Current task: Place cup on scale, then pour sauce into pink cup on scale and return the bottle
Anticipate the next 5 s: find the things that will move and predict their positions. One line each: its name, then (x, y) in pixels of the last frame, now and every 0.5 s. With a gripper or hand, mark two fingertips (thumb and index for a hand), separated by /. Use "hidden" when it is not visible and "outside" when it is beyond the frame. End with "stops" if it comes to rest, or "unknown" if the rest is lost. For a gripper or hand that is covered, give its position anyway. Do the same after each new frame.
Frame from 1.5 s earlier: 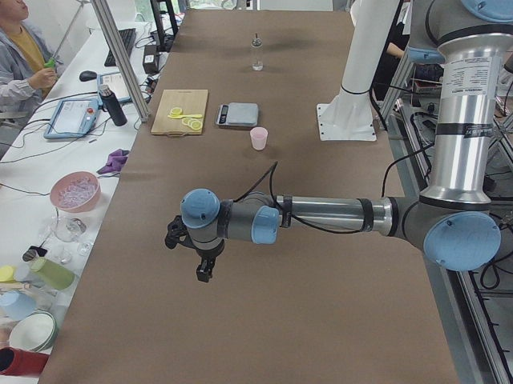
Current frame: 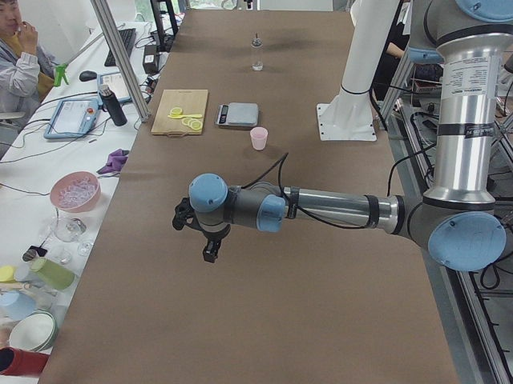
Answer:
pink plastic cup: (259, 138) (259, 138) (259, 138) (259, 138) (259, 134) (258, 125) (257, 116) (246, 101) (242, 102) (240, 104) (238, 105)
person's hand, left in image: (23, 28)/(26, 22) (24, 28)/(26, 22) (25, 29)/(26, 22) (23, 24)/(26, 17) (28, 30)/(33, 26) (43, 49)/(47, 49) (56, 68)/(61, 72) (58, 65)/(63, 69) (55, 70)/(60, 73) stops
robot's left gripper: (215, 257)/(225, 230) (231, 186)/(235, 165) (252, 148)/(252, 131) (258, 146)/(259, 132) (261, 147)/(261, 137) (262, 137)/(262, 137) (257, 117)/(257, 117) (247, 105)/(247, 104) (243, 105)/(243, 105) (242, 107)/(242, 106) (239, 109)/(239, 101)
robot's right gripper: (248, 10)/(245, 3) (249, 12)/(245, 6) (250, 13)/(246, 8) (251, 16)/(247, 11) (252, 18)/(247, 13) (253, 18)/(248, 15) (265, 19)/(257, 16) (271, 23)/(261, 22) (271, 27)/(261, 26) (273, 31)/(262, 30) (273, 32)/(262, 32)

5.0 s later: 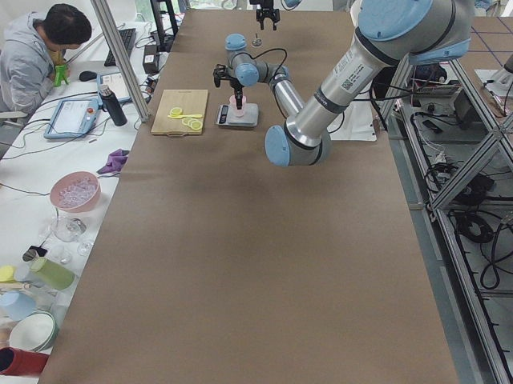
person's hand, left in image: (54, 70)/(59, 74) outside outside outside outside (20, 41)/(21, 35) (12, 47)/(12, 42) (11, 47)/(11, 41) (10, 47)/(9, 40) (11, 46)/(11, 39) (12, 45)/(14, 38)
person's hand, right in image: (64, 69)/(69, 74) outside outside outside outside (51, 72)/(55, 76) stops
robot's left gripper: (239, 109)/(239, 100) (234, 107)/(234, 92) (221, 111)/(223, 96) (214, 116)/(216, 101) (211, 117)/(213, 103) (210, 118)/(211, 104) (209, 120)/(210, 105) stops
robot's right gripper: (273, 32)/(262, 32) (269, 36)/(257, 34) (266, 36)/(254, 34) (265, 36)/(254, 33) (265, 40)/(253, 36) (267, 46)/(255, 43) (265, 53)/(254, 49) (262, 55)/(252, 52) (263, 58)/(252, 55) stops

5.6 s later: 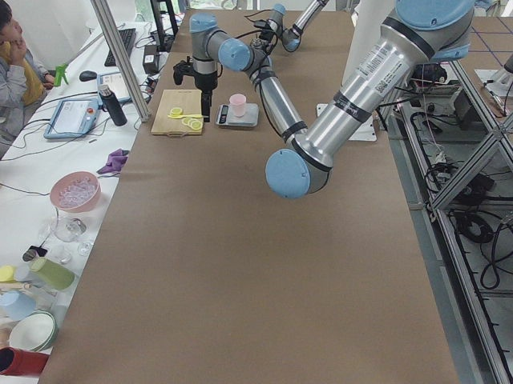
clear glass sauce bottle: (257, 54) (257, 54) (252, 55) (245, 56) (237, 58) (244, 62) (252, 66) (255, 70) (251, 75) (247, 79) (245, 80)
person's hand, left in image: (14, 43)/(18, 37) (16, 43)/(20, 37) (15, 43)/(19, 37) (14, 42)/(18, 36) (13, 42)/(16, 36) (11, 42)/(14, 37) (9, 43)/(11, 37) (7, 43)/(9, 37) stops
robot's left gripper: (207, 122)/(209, 108) (207, 122)/(209, 108) (204, 123)/(206, 109) (193, 142)/(200, 127) (180, 163)/(189, 147) (168, 196)/(178, 175) (168, 209)/(178, 187) (169, 214)/(180, 192) stops
robot's right gripper: (259, 61)/(248, 58) (259, 60)/(249, 58) (253, 60)/(245, 57) (241, 65)/(233, 61) (237, 66)/(228, 61) (249, 71)/(241, 65) (261, 75)/(252, 69) (261, 82)/(252, 76) (258, 87)/(249, 80) (255, 86)/(246, 79) (252, 83)/(243, 75)

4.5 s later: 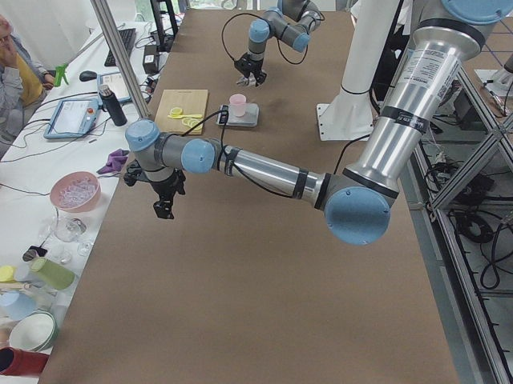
robot's right gripper: (255, 86)/(246, 79) (252, 83)/(243, 75) (250, 83)/(241, 75) (251, 83)/(241, 76) (251, 81)/(241, 75) (251, 78)/(240, 73) (250, 75)/(239, 70) stops

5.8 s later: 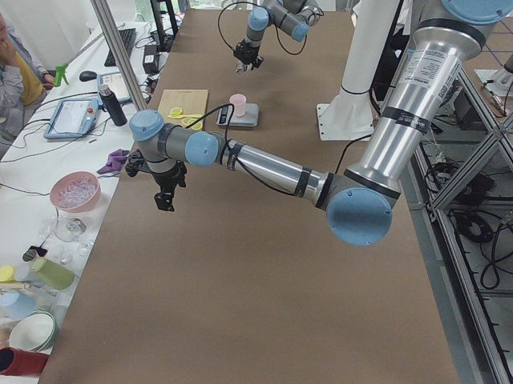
clear glass sauce bottle: (244, 65) (245, 52) (245, 40) (245, 34) (245, 30) (244, 28) (246, 28) (249, 30) (251, 32) (254, 34) (255, 36)
person's hand, left in image: (4, 46)/(4, 39) (4, 46)/(4, 39) (3, 46)/(3, 39) (3, 46)/(3, 39) (3, 46)/(3, 39) (3, 44)/(3, 38) (3, 43)/(3, 36) (3, 42)/(4, 36) (4, 42)/(5, 35) (11, 44)/(14, 40) (22, 49)/(27, 48)
robot's right gripper: (251, 71)/(241, 64) (247, 59)/(238, 54) (248, 46)/(239, 41) (250, 38)/(242, 33) (245, 39)/(238, 34) (244, 35)/(237, 31) (246, 34)/(239, 31) (250, 38)/(244, 35) (252, 40)/(245, 37) stops

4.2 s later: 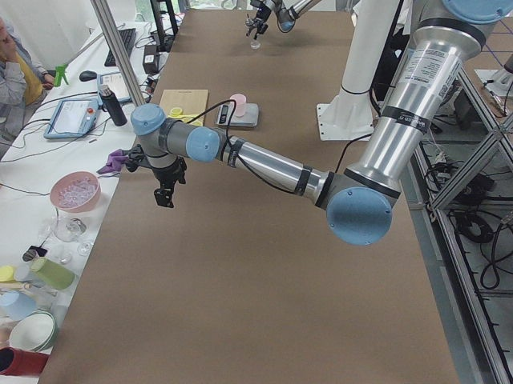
person's hand, left in image: (4, 42)/(6, 35) (15, 46)/(19, 43) (27, 50)/(33, 51) (34, 53)/(41, 55) (31, 52)/(38, 51) (33, 59)/(40, 58) (37, 71)/(45, 71) (42, 82)/(50, 84) (28, 57)/(35, 51) (20, 50)/(25, 43) (12, 45)/(15, 39)
robot's left gripper: (171, 206)/(182, 185) (171, 206)/(182, 185) (170, 206)/(182, 184) (170, 205)/(182, 184) (171, 205)/(182, 184) (171, 206)/(182, 184) (172, 207)/(183, 185) (178, 217)/(188, 194) (171, 231)/(183, 207) (183, 276)/(194, 249) (199, 296)/(205, 266)
robot's right gripper: (252, 41)/(246, 37) (253, 43)/(247, 40) (255, 43)/(247, 39) (261, 41)/(251, 38) (271, 36)/(261, 32) (268, 25)/(261, 21) (257, 17)/(254, 12) (249, 17)/(247, 12) (239, 14)/(237, 9) (241, 1)/outside outside

